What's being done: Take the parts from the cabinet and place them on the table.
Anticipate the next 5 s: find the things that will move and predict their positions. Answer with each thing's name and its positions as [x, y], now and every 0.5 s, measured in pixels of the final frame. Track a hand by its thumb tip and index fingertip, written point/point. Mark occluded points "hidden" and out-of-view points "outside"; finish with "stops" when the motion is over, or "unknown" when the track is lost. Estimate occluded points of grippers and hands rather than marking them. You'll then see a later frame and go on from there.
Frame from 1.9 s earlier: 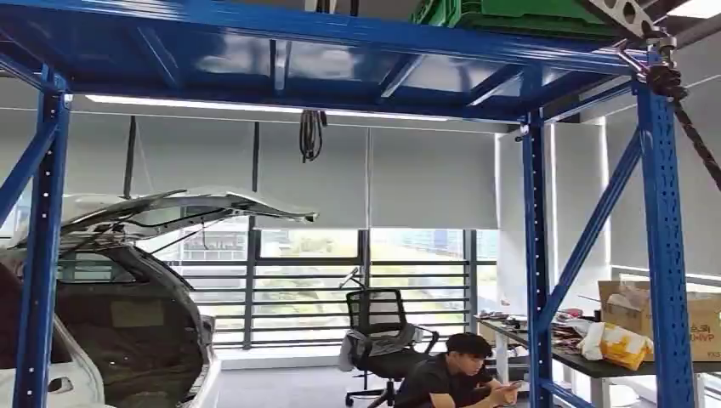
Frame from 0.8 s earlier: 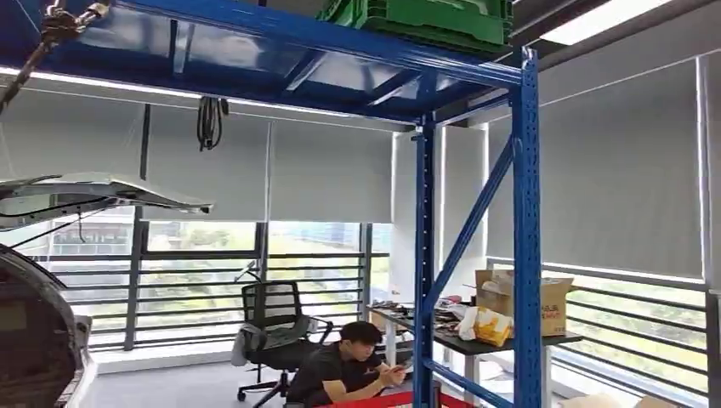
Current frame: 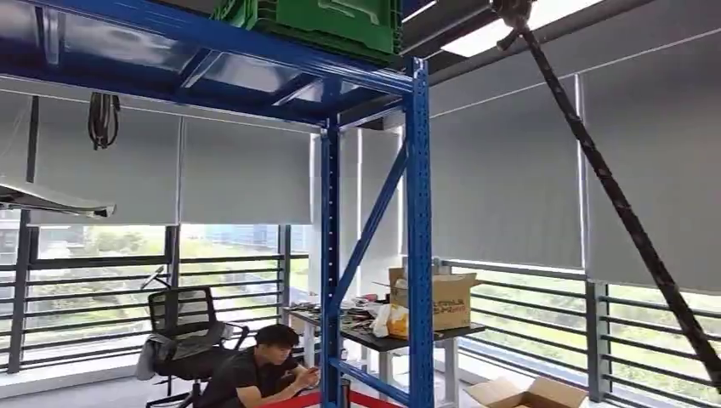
left hand of headset operator: outside outside outside outside outside [615, 228]/[623, 227] [551, 224]/[558, 223] [504, 229]/[511, 229] [433, 222]/[439, 221] [396, 226]/[404, 226] [346, 227]/[354, 227]
right hand of headset operator: outside outside outside outside outside outside [689, 349]/[701, 357] [607, 346]/[616, 354] [532, 328]/[539, 336] [477, 327]/[483, 334] [418, 322]/[425, 329]

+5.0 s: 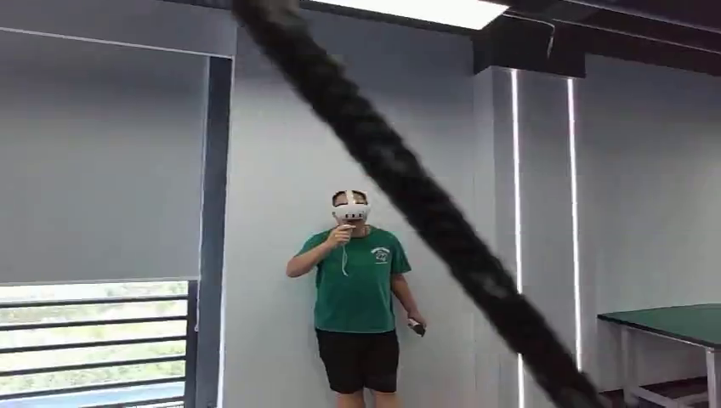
left hand of headset operator: [346, 227]/[354, 227] [300, 224]/[308, 225] [239, 224]/[247, 225] [167, 226]/[177, 227] [96, 228]/[106, 229] [32, 218]/[43, 218] outside outside outside outside outside
right hand of headset operator: [418, 322]/[425, 329] [367, 322]/[374, 328] [311, 324]/[318, 330] [251, 327]/[259, 334] [191, 331]/[199, 338] [134, 329]/[142, 337] [61, 341]/[69, 349] outside outside outside outside

